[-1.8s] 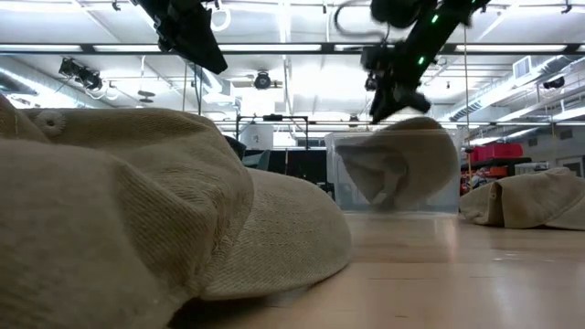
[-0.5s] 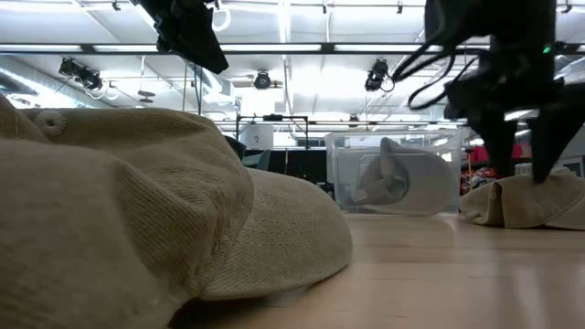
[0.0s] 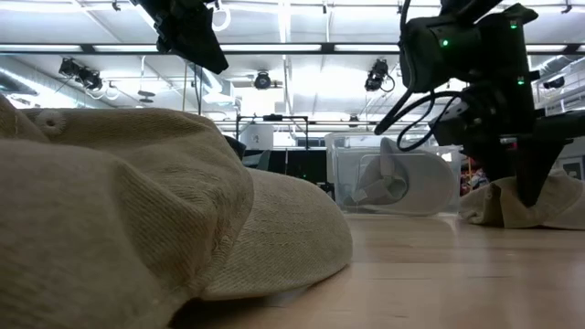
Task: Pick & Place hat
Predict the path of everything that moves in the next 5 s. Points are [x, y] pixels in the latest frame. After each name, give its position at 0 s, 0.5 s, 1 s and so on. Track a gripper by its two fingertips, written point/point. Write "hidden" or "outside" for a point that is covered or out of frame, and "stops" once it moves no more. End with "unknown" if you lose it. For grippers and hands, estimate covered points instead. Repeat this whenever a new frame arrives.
tan baseball cap: [533, 201] [493, 180] [408, 92] [385, 102] [367, 99] [378, 88] [379, 114] [389, 134] [400, 153] [405, 161] [405, 161]
robot's left gripper: [221, 72]/[226, 68] [221, 72]/[226, 69] [221, 72]/[226, 69] [221, 72]/[226, 69] [220, 73]/[226, 69] [220, 73]/[226, 69] [220, 73]/[226, 69] [220, 73]/[226, 69] [220, 73]/[226, 69] [223, 77]/[227, 69] [213, 126]/[204, 115]
robot's right gripper: [530, 203]/[506, 199] [480, 166]/[479, 166] [356, 35]/[356, 35] [363, 80]/[362, 80] [343, 75]/[343, 75] [360, 50]/[360, 50] [359, 76]/[358, 76] [379, 94]/[379, 94] [376, 131]/[371, 129] [378, 69]/[370, 68] [391, 32]/[368, 39]

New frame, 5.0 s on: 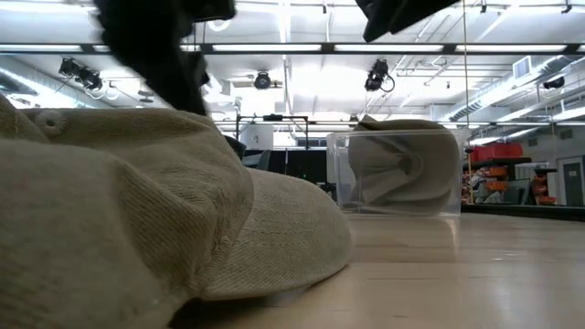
tan baseball cap: [146, 219] [157, 224] [162, 220] [163, 222] [185, 168] [237, 136] [326, 158] [349, 171] [344, 175] [349, 178] [355, 180]
robot's left gripper: [213, 126]/[204, 115] [198, 190]/[169, 184] [189, 163]/[159, 145] [176, 169]/[160, 160] [197, 157]/[196, 157] [305, 107]/[305, 106] [327, 117]/[327, 116] [331, 117]/[331, 116] [331, 111]/[331, 110] [311, 133]/[311, 132] [317, 129]/[318, 129]
robot's right gripper: [391, 32]/[368, 39] [400, 34]/[369, 40] [400, 40]/[368, 47] [401, 59]/[366, 65] [384, 33]/[350, 39] outside [400, 80]/[361, 71] [392, 140]/[356, 128] [356, 172]/[349, 167] [346, 159]/[334, 149] [327, 147]/[318, 136]

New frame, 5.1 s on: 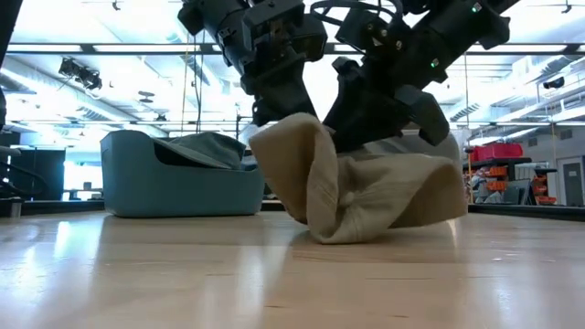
tan baseball cap: [356, 181] [377, 176] [411, 134] [435, 75] [419, 82] [409, 125] [407, 133] [404, 132] stops
robot's left gripper: [318, 128]/[318, 128] [318, 135]/[319, 132] [310, 142]/[317, 138] [309, 142]/[317, 138] [317, 136]/[326, 132] [316, 136]/[325, 132] [316, 136]/[325, 132] [314, 117]/[323, 111] [262, 20]/[268, 9] [193, 63]/[197, 52] [173, 77]/[171, 65]
robot's right gripper: [327, 149]/[319, 138] [332, 154]/[332, 154] [382, 104]/[381, 103] [425, 41]/[424, 40] [386, 41]/[385, 40] [379, 113]/[378, 113] [368, 133]/[366, 131] [380, 125]/[376, 118] [405, 34]/[405, 36] [451, 6]/[446, 16] [451, 62]/[445, 71]

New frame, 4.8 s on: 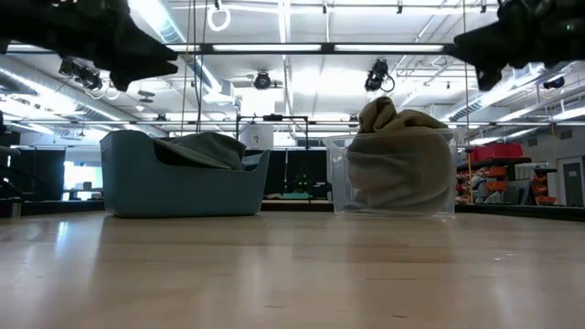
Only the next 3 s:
robot's left gripper: [180, 68]/[180, 56] [166, 78]/[162, 67] [161, 79]/[154, 69] [158, 88]/[150, 80] stops
robot's right gripper: [453, 41]/[447, 51] [459, 57]/[451, 66] [461, 71]/[453, 79] stops

